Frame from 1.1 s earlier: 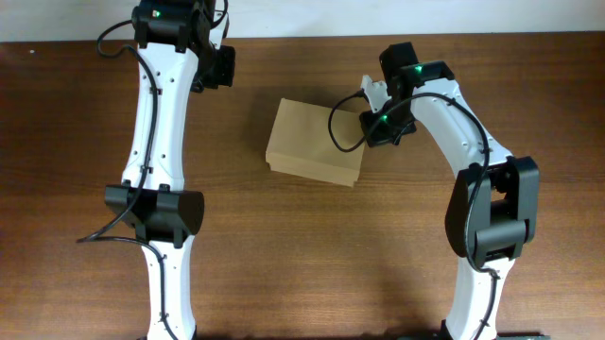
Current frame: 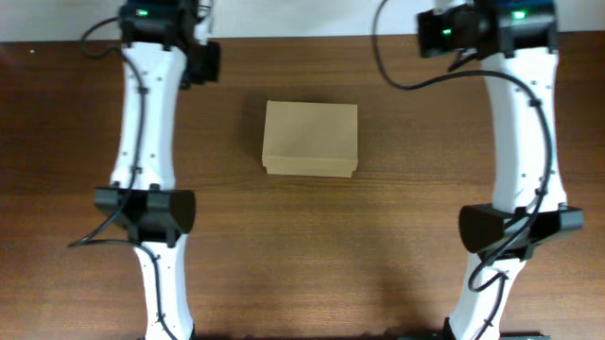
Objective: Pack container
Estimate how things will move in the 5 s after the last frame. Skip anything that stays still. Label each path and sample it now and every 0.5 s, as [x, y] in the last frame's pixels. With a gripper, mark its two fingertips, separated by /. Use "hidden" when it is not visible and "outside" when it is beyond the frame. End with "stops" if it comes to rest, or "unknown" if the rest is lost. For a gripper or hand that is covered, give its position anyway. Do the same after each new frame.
robot's left gripper: [193, 75]/[194, 75] [43, 69]/[104, 53] [45, 72]/[106, 56] [45, 72]/[106, 56] [45, 72]/[106, 56] [45, 72]/[106, 56] [45, 72]/[106, 56] [45, 72]/[106, 56] [45, 72]/[106, 56] [45, 72]/[106, 56] [27, 22]/[98, 6]
robot's right gripper: [435, 32]/[435, 32] [467, 45]/[523, 44] [467, 46]/[523, 45] [474, 44]/[531, 43] [506, 10]/[582, 4] [455, 172]/[518, 162] [437, 200]/[493, 191] [425, 205]/[476, 196] stops

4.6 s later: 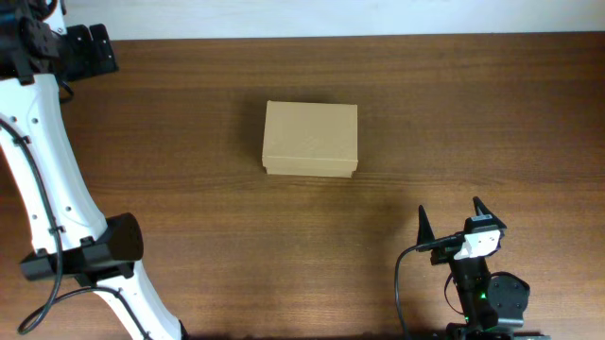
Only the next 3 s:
robot's left gripper: [45, 73]/[106, 58] [36, 40]/[105, 25] [121, 195]/[172, 183] [139, 217]/[189, 209] [144, 216]/[195, 210] stops

